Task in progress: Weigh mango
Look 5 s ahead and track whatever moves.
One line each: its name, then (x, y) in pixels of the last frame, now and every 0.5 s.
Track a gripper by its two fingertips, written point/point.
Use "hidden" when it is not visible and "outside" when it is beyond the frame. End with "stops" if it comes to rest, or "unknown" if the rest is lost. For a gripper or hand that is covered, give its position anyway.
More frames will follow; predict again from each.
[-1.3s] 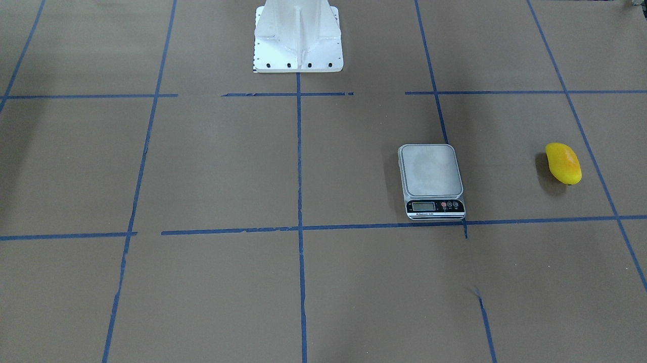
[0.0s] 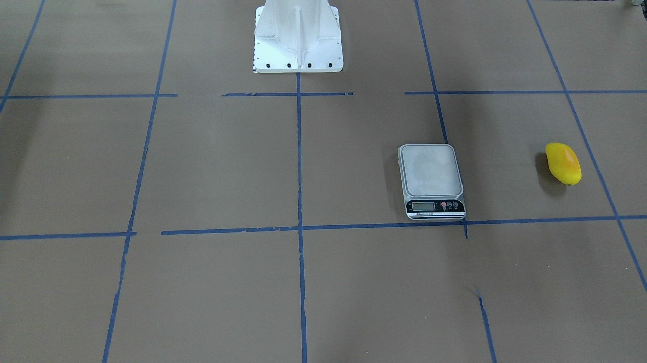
yellow mango: (564, 163) (564, 163) (564, 164) (564, 164) (548, 165) (502, 165) (456, 166) (442, 168) stops
robot's left gripper: outside/(636, 146) (603, 153)/(571, 153) (590, 156)/(559, 156) (577, 157)/(548, 157) (568, 157)/(547, 157) (529, 161)/(510, 162) (451, 158)/(433, 161) (444, 160)/(426, 163) (458, 161)/(430, 165) (548, 161)/(512, 162) outside/(621, 139)

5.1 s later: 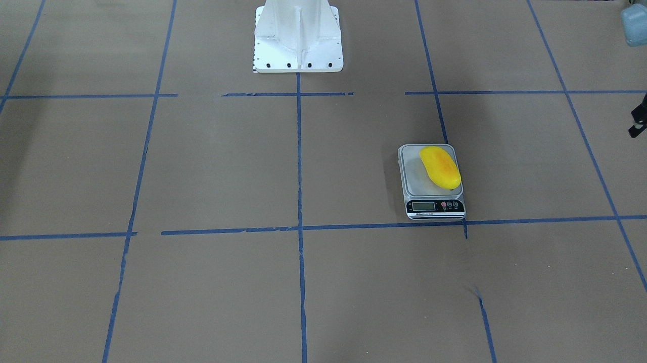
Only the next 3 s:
robot's left gripper: outside/(632, 135) outside outside outside outside outside outside

